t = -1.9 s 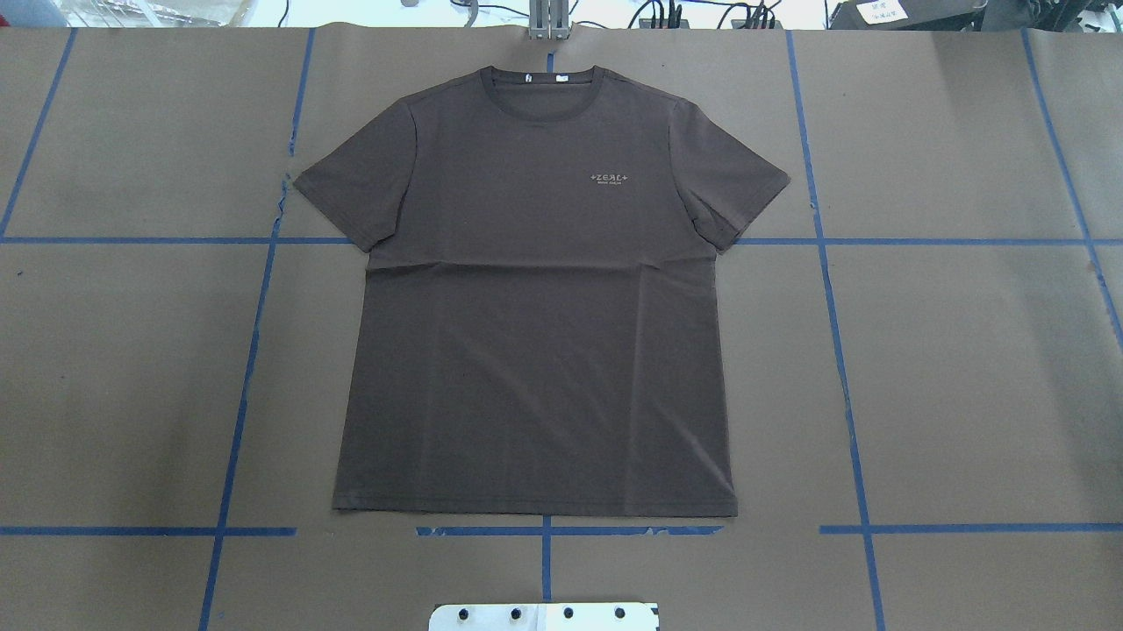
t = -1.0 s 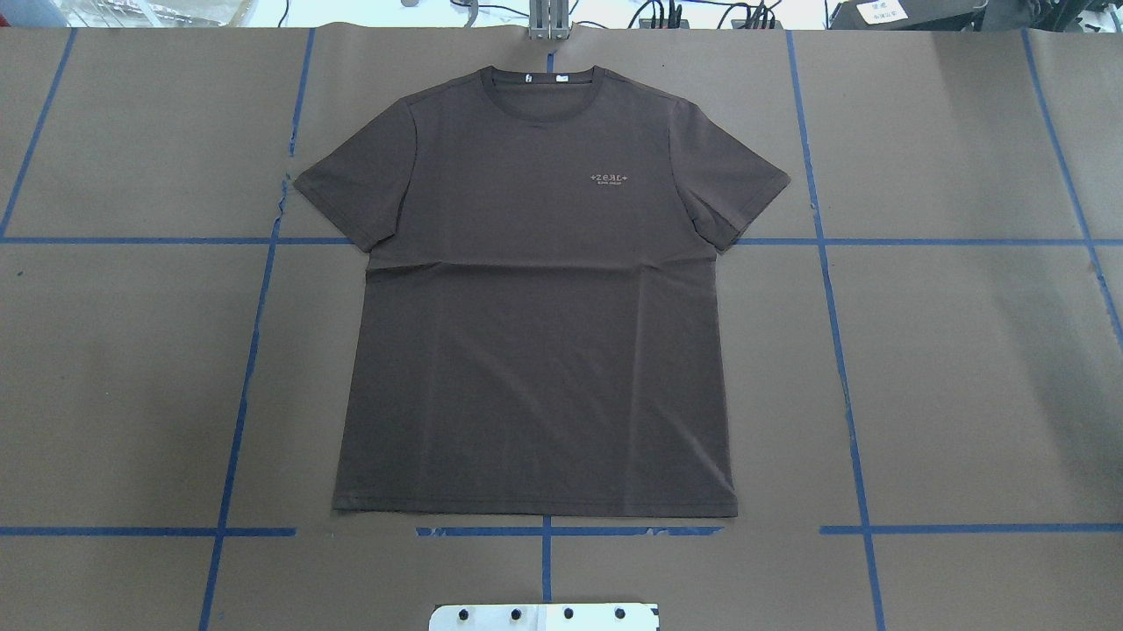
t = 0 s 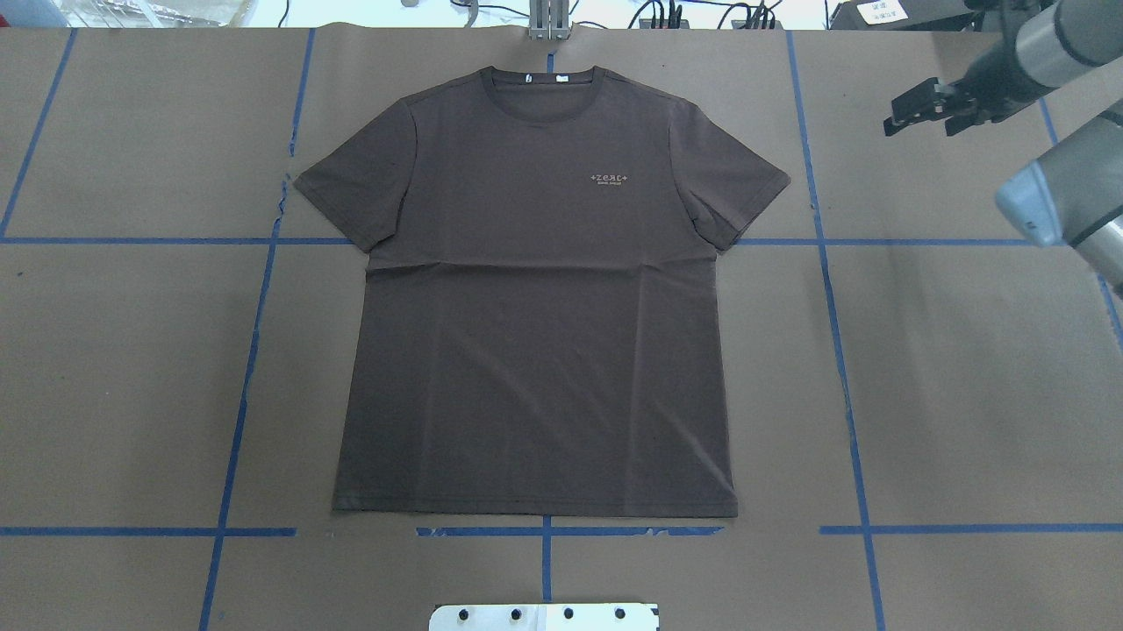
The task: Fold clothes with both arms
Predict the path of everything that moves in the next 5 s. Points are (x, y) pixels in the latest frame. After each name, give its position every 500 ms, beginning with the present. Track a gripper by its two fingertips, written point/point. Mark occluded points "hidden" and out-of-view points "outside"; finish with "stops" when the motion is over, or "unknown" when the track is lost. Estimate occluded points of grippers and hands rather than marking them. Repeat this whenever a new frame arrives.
robot's left gripper: outside outside outside outside outside outside outside outside outside (29, 61)/(94, 74) (208, 123)/(270, 124)
robot's right gripper: (889, 133)/(946, 132) (782, 142)/(837, 145) (749, 164)/(803, 164) (751, 173)/(803, 173) (760, 176)/(789, 176) (767, 173)/(768, 173) (720, 138)/(721, 138) (619, 140)/(620, 140) (587, 173)/(601, 171) (604, 153)/(658, 154) (706, 152)/(767, 157)

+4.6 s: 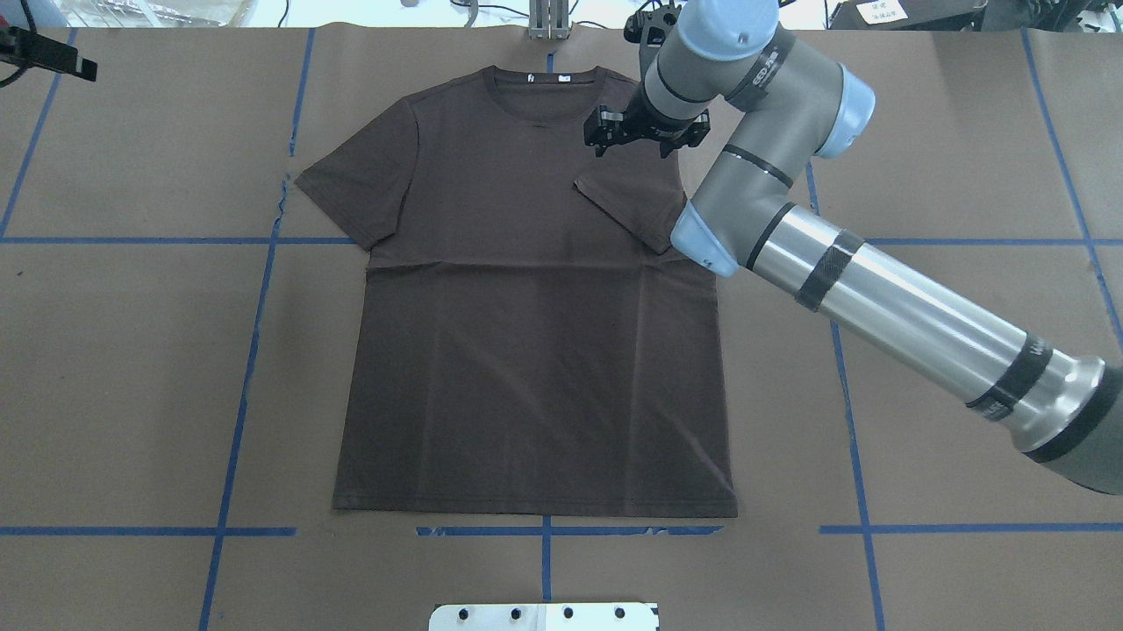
robot's left gripper: (89, 77)/(153, 85) (226, 128)/(288, 127) (255, 136)/(315, 136) (263, 133)/(322, 134) (267, 136)/(327, 137) (267, 150)/(326, 150) (265, 172)/(323, 170) (273, 177)/(331, 175) (283, 175)/(334, 173) (307, 173)/(318, 173) (342, 157)/(343, 157)
robot's right gripper: (633, 147)/(694, 151) (716, 157)/(777, 160) (717, 162)/(778, 165) (728, 162)/(789, 165) (781, 157)/(841, 157) (801, 151)/(862, 151) stops

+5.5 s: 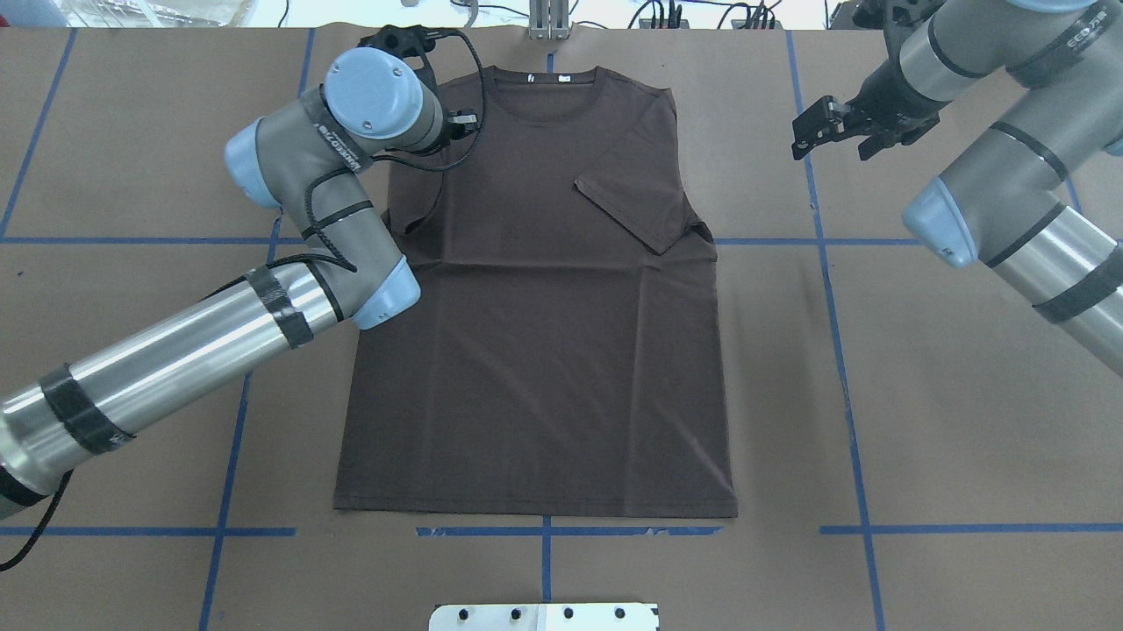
robot's left gripper: (438, 138)/(439, 138) (487, 152)/(488, 152) (481, 156)/(510, 149) (393, 208)/(456, 203) (322, 235)/(391, 235) (313, 240)/(382, 241) (312, 240)/(381, 242) (313, 241)/(381, 242) (313, 241)/(381, 242) (314, 241)/(382, 242) (302, 264)/(370, 261)
robot's right gripper: (796, 155)/(857, 155) (797, 156)/(858, 157) (796, 163)/(857, 165) (790, 262)/(853, 268) (723, 398)/(790, 410) (685, 477)/(752, 489) (692, 489)/(760, 501) (698, 498)/(756, 508) (707, 508)/(742, 514) (723, 511)/(725, 512) (718, 495)/(720, 495)

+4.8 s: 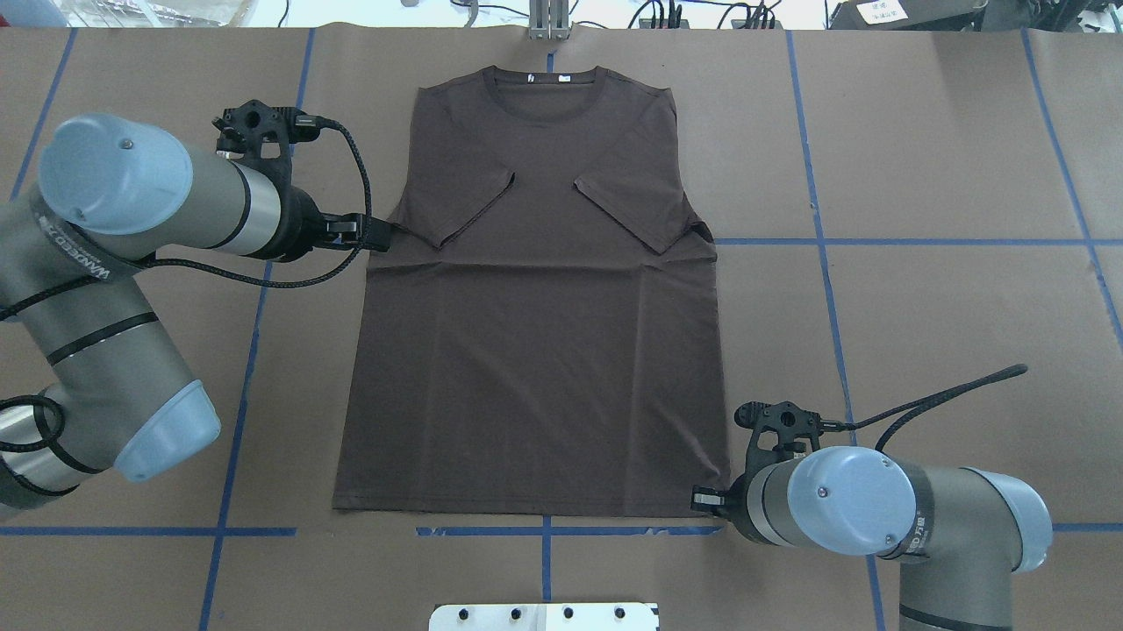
dark brown t-shirt: (540, 303) (540, 303) (540, 303) (540, 303) (540, 303) (540, 303) (539, 305) (537, 315) (535, 343) (542, 390) (541, 364)
robot's left gripper: (311, 244)/(379, 245) (292, 331)/(360, 320) (298, 453)/(367, 434) (304, 486)/(372, 467) (304, 491)/(372, 472) (309, 498)/(375, 481) (332, 494)/(354, 489) (345, 492)/(347, 491) (345, 539)/(347, 538) (357, 600)/(359, 600) (363, 541)/(365, 541)
robot's right gripper: (721, 504)/(722, 504) (713, 489)/(715, 489) (713, 485)/(714, 485) (712, 484)/(714, 484) (713, 483)/(714, 483) (713, 482)/(715, 482) (713, 479)/(715, 480) (718, 476)/(720, 477) (747, 506)/(749, 506) (778, 578)/(780, 578) (750, 490)/(752, 490)

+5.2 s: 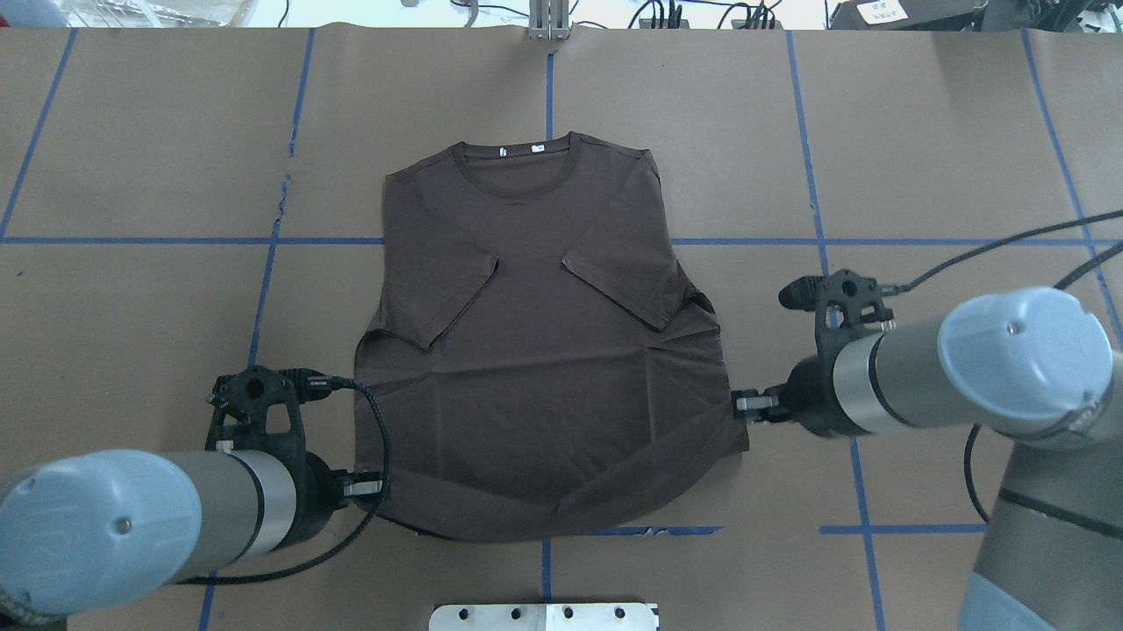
dark brown t-shirt: (539, 345) (535, 313) (532, 281) (528, 259) stops
robot's left gripper: (363, 489)/(365, 489) (368, 352)/(370, 352) (361, 231)/(363, 231) (335, 179)/(337, 179) (332, 173)/(334, 173) (347, 163)/(349, 163) (352, 162)/(355, 162) (345, 151)/(393, 151) (346, 146)/(411, 144) stops
robot's right gripper: (743, 424)/(744, 424) (740, 265)/(742, 265) (702, 201)/(703, 201) (690, 166)/(691, 166) (692, 137)/(694, 137) (678, 126)/(679, 126) (670, 126)/(680, 128) (653, 151)/(709, 157) (678, 259)/(737, 267) (684, 314)/(735, 319) (697, 322)/(710, 323)

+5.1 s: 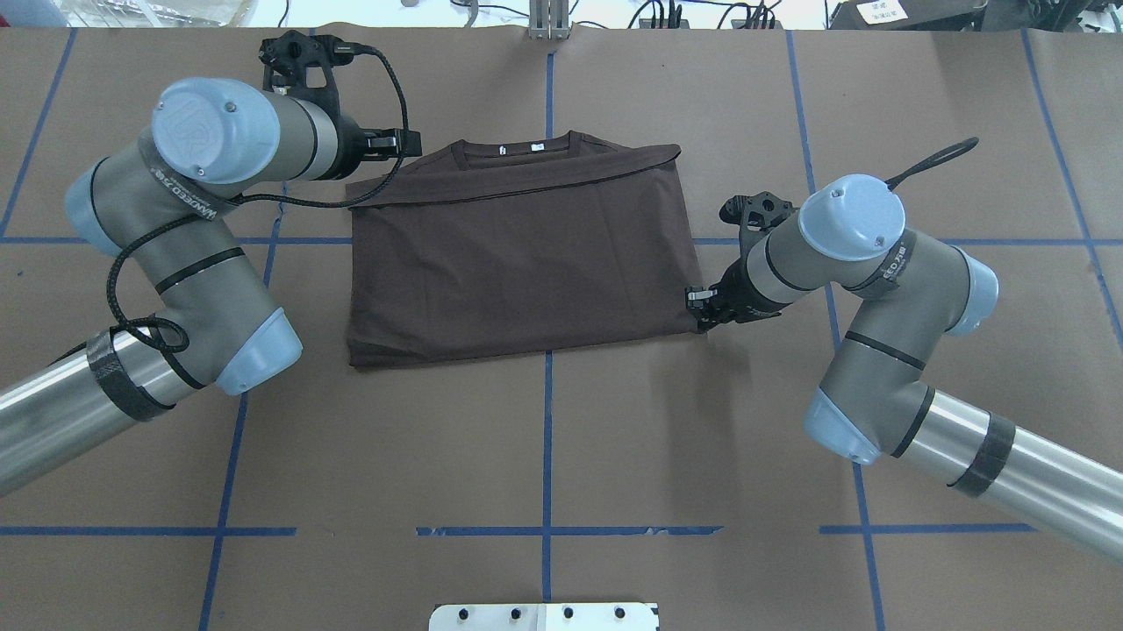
dark brown t-shirt: (528, 252) (541, 268) (637, 372) (661, 402) (663, 405) (663, 405) (663, 405) (661, 403) (638, 390) (583, 353) (556, 330)
robot's left gripper: (342, 150)/(408, 147) (348, 159)/(413, 157) (365, 190)/(429, 189) (389, 291)/(452, 286) (415, 416)/(479, 396) (419, 440)/(481, 416) (439, 446)/(494, 423) (469, 441)/(475, 439) (450, 383)/(451, 382) (405, 263)/(407, 263) (434, 172)/(435, 171)
robot's right gripper: (699, 323)/(707, 323) (718, 348)/(719, 349) (806, 519)/(807, 519) (798, 557)/(825, 549) (764, 457)/(829, 447) (763, 402)/(827, 397) (764, 396)/(828, 392) (765, 392)/(830, 389) (766, 391)/(831, 387) (765, 385)/(830, 382) (744, 375)/(808, 373)

